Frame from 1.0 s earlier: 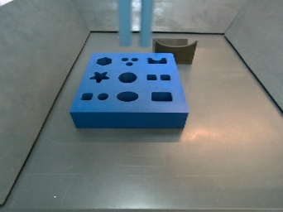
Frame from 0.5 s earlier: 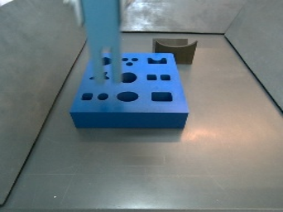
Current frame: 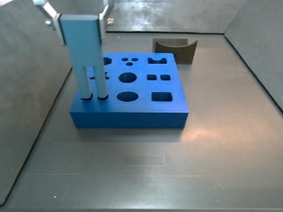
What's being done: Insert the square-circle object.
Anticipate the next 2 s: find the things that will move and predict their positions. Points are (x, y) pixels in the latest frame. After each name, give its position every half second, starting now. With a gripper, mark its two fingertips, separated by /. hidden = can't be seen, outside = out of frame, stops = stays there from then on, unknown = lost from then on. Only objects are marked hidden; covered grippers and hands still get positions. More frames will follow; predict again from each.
light blue square-circle peg: (87, 56) (85, 59) (87, 60) (87, 67) (89, 79)
robot gripper: (64, 45)/(103, 44) (63, 48)/(102, 48) (65, 49)/(103, 50) (66, 56)/(103, 57) (70, 69)/(105, 70)

